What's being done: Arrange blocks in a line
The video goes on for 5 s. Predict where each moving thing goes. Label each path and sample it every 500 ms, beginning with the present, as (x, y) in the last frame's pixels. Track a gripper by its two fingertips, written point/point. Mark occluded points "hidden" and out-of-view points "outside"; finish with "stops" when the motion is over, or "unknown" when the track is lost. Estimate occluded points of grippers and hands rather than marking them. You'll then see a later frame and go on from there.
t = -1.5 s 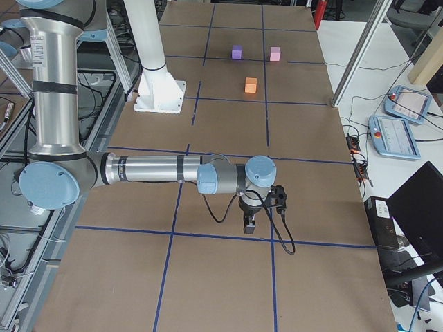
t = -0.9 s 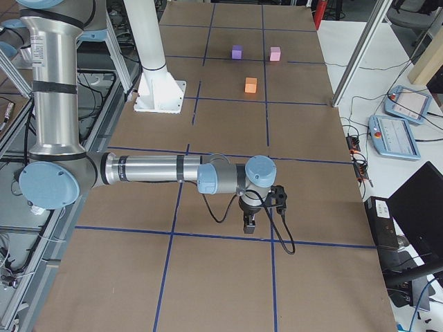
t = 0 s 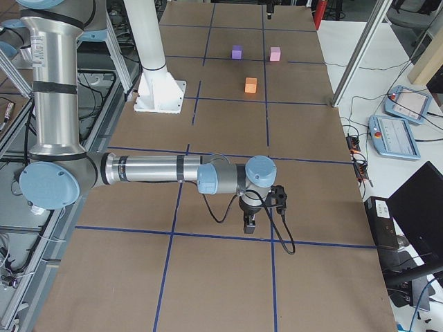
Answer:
orange block: (251, 85) (251, 85) (251, 85) (251, 85) (251, 85) (251, 85) (251, 85) (251, 85) (250, 82) (250, 78) (253, 69)
robot's left gripper: (267, 17)/(265, 22) (259, 42)/(256, 50) (251, 54)/(249, 61) (250, 63)/(250, 71) (250, 70)/(250, 79) (247, 75)/(247, 84) (247, 78)/(247, 88) (246, 81)/(246, 91) (246, 82)/(246, 91) (246, 79)/(245, 84) (247, 67)/(248, 72)

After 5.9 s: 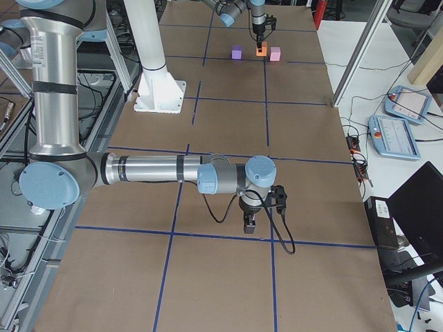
robot's left gripper: (257, 49)/(256, 54) (252, 50)/(251, 54) (250, 48)/(250, 53) (249, 49)/(249, 54) (249, 50)/(249, 55) (250, 47)/(249, 55) (254, 42)/(253, 49) (264, 23)/(262, 31) (266, 5)/(265, 12) (254, 2)/(252, 7) outside/(246, 1)

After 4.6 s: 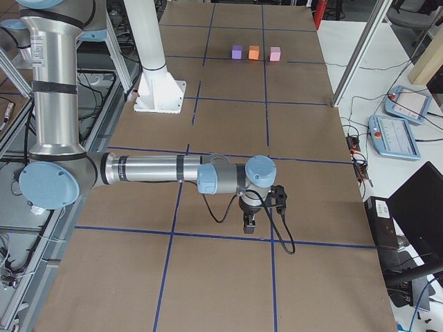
robot's left gripper: (252, 1)/(250, 6) outside/(246, 0) stops

